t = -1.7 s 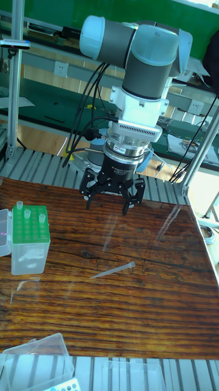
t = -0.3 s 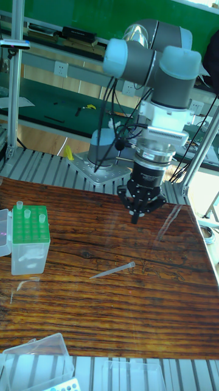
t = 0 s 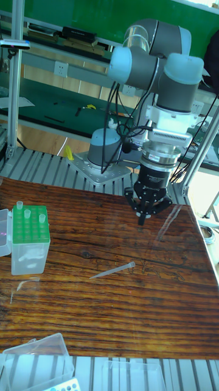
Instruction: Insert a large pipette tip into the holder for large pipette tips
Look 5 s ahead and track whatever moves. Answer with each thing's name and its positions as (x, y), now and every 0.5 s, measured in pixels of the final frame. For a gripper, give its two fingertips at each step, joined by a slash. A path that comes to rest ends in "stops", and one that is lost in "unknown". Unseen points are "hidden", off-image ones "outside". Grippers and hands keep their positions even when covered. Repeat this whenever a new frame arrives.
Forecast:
black two-finger gripper: (140, 224)/(142, 225) (144, 234)/(147, 234) (147, 243)/(150, 244) (145, 248)/(147, 248) (143, 249)/(145, 249) (143, 250)/(146, 250) (144, 251)/(147, 251) (145, 251)/(148, 252) (146, 251)/(149, 251) (145, 248)/(148, 248) (145, 245)/(148, 245)

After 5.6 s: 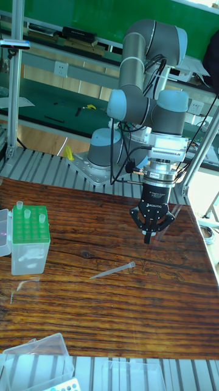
black two-finger gripper: (145, 243)/(148, 244) (145, 243)/(148, 243) (145, 243)/(147, 243) (141, 241)/(144, 241) (138, 239)/(140, 239) (138, 253)/(140, 254) (138, 267)/(140, 268) (137, 275)/(140, 275) (135, 271)/(138, 272) (134, 268)/(137, 269) (133, 265)/(136, 266)

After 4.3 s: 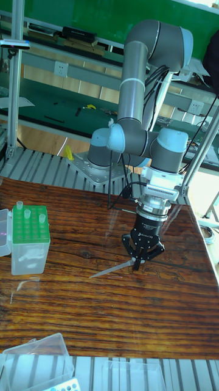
large clear pipette tip: (113, 269) (112, 268) (111, 267) stops
black two-finger gripper: (134, 269)/(137, 270) (133, 267)/(136, 267) (132, 264)/(135, 265) (131, 261)/(134, 262) (129, 257)/(136, 259) (127, 253)/(138, 256) (124, 252)/(136, 256) (121, 252)/(132, 258) (119, 252)/(130, 259) (120, 253)/(130, 260) (121, 254)/(131, 261)

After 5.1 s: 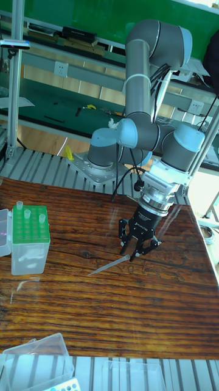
large clear pipette tip: (110, 265) (111, 266) (111, 266) (114, 270) (121, 271) (131, 268) (141, 266) (151, 263) (161, 261) (164, 261) (164, 262)
black two-finger gripper: (121, 254)/(131, 261) (121, 254)/(131, 261) (122, 255)/(131, 262) (123, 257)/(129, 263) (126, 255)/(132, 260) (131, 252)/(137, 255) (136, 248)/(142, 250) (142, 245)/(148, 245) (147, 243)/(153, 242) (148, 244)/(154, 243) (149, 245)/(154, 243)

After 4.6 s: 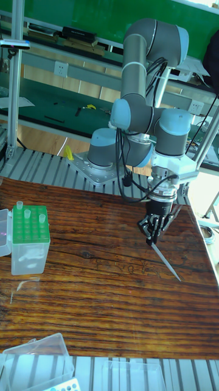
large clear pipette tip: (165, 261) (163, 263) (162, 264) (160, 266) stops
black two-finger gripper: (149, 245)/(155, 243) (149, 245)/(154, 243) (149, 245)/(153, 244) (150, 246)/(153, 245) (152, 248)/(155, 247) (148, 248)/(151, 247) (144, 248)/(147, 246) (142, 250)/(148, 245) (141, 252)/(149, 244) (142, 253)/(149, 245) (142, 254)/(149, 246)

